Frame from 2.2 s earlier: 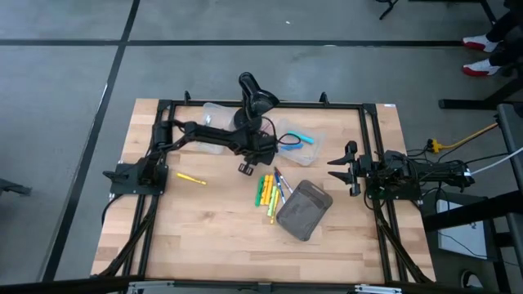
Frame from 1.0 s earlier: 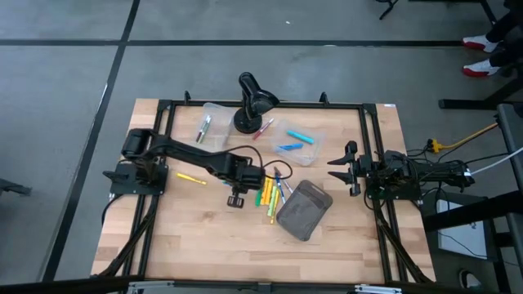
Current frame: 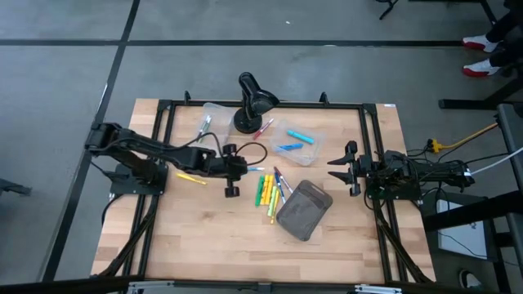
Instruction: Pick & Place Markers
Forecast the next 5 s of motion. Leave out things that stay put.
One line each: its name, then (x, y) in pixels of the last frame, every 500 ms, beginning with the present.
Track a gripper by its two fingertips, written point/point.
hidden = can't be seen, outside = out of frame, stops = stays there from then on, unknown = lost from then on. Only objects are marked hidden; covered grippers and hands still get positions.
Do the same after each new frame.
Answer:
blue and white pen: (248, 169) (249, 163) (249, 162) (250, 162) (252, 169) (254, 162) (240, 143) (229, 129) (227, 125) (226, 123) (223, 117)
robot's left gripper: (247, 171)/(247, 172) (248, 163)/(248, 171) (246, 161)/(247, 167) (246, 166)/(246, 167) (250, 170)/(250, 171) (251, 162)/(251, 163) (237, 144)/(238, 145) (225, 130)/(226, 131) (226, 128)/(226, 129) (225, 124)/(226, 125) (220, 120)/(221, 121)

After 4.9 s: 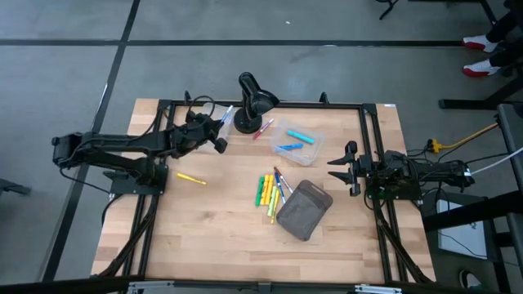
blue and white pen: (224, 118) (218, 114) (216, 121) (215, 127) stops
robot's left gripper: (222, 121)/(223, 122) (216, 117)/(217, 118) (215, 120)/(216, 121) (215, 120)/(219, 123) (233, 127)/(236, 131) (244, 167)/(242, 172) (238, 192)/(236, 197) (209, 190)/(209, 195) (192, 183)/(192, 187) (189, 178)/(189, 183) (187, 178)/(187, 182)

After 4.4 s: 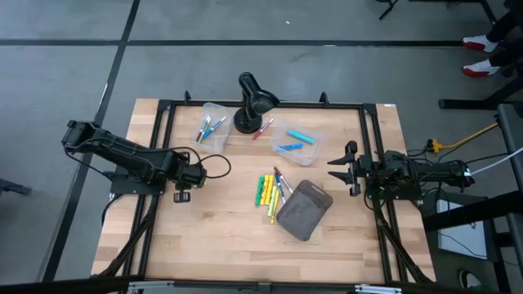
yellow mechanical pencil: (191, 178) hidden hidden hidden (193, 178) (197, 183) (212, 187) hidden (270, 184) (273, 183) (277, 182)
robot's left gripper: (188, 179)/(188, 183) (187, 178)/(188, 182) (187, 178)/(187, 182) (197, 177)/(196, 185) (192, 176)/(192, 184) (193, 184)/(193, 185) (215, 186)/(215, 187) (256, 188)/(256, 189) (280, 184)/(280, 185) (282, 183)/(282, 184) (286, 181)/(285, 183)

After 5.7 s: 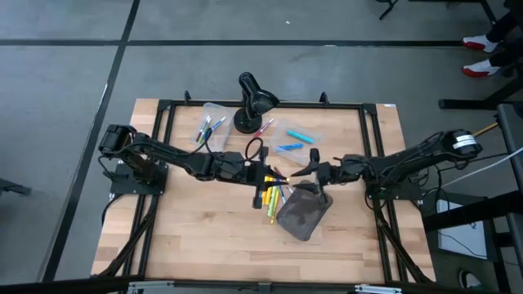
yellow mechanical pencil: (279, 181) (279, 181) (281, 181) (287, 182) (291, 181) (301, 190) (305, 197) (308, 203) (302, 212) stops
robot's left gripper: (289, 180)/(288, 181) (288, 179)/(288, 180) (288, 181)/(288, 182) (289, 177)/(289, 184) (282, 174)/(281, 187) (271, 170)/(271, 181) (269, 171)/(270, 182) (269, 171)/(270, 181) (269, 172)/(270, 183) (266, 181)/(268, 189) (261, 178)/(265, 186)
robot's right gripper: (293, 184)/(292, 175) (285, 187)/(283, 177) (285, 187)/(284, 183) (285, 187)/(285, 185) (290, 186)/(289, 184) (302, 193)/(302, 191) (309, 203)/(308, 201) stops

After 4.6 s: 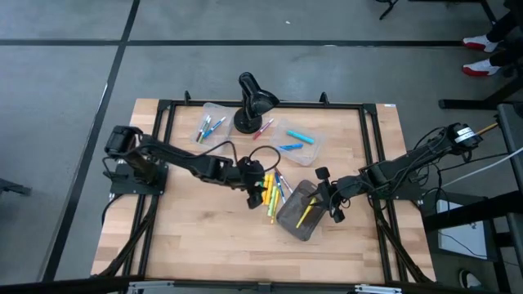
green marker: (259, 191) hidden hidden hidden (248, 185) hidden hidden (275, 181) (280, 189) stops
robot's left gripper: (264, 180)/(267, 188) (260, 178)/(264, 185) (258, 178)/(262, 185) (259, 181)/(263, 189) (254, 179)/(258, 186) (254, 182)/(255, 184) (262, 170)/(263, 173) (285, 177)/(285, 181) (289, 187)/(288, 191) stops
robot's right gripper: (309, 205)/(307, 198) (309, 205)/(307, 198) (309, 205)/(307, 198) (309, 205)/(307, 198) (309, 205)/(307, 198) (309, 205)/(306, 198) (303, 204)/(301, 197) (294, 199)/(293, 192) (278, 191)/(278, 183) (273, 199)/(271, 182) (272, 192)/(272, 187)

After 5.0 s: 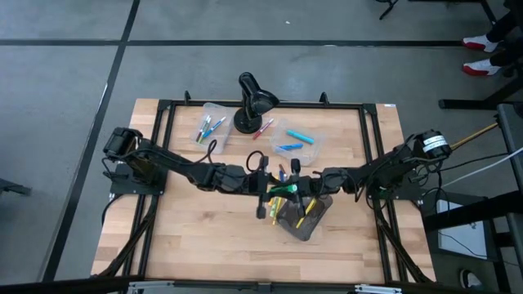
green marker: (284, 189) (282, 185) (286, 174) (292, 162) (300, 151) (309, 135) (317, 124) (323, 115) (321, 116) (313, 118) (304, 124)
robot's left gripper: (291, 187)/(290, 191) (287, 178)/(288, 187) (266, 166)/(268, 177) (243, 175)/(244, 183) (245, 168)/(245, 173) (245, 169)/(246, 173) (244, 160)/(245, 164) stops
robot's right gripper: (272, 192)/(272, 187) (272, 190)/(272, 186) (277, 181)/(278, 177) (285, 166)/(287, 163) (293, 155)/(295, 152) (303, 137)/(305, 135) (315, 120)/(317, 118) (320, 116)/(324, 114) (319, 117)/(322, 115) (311, 122)/(314, 120) (304, 129)/(306, 127)

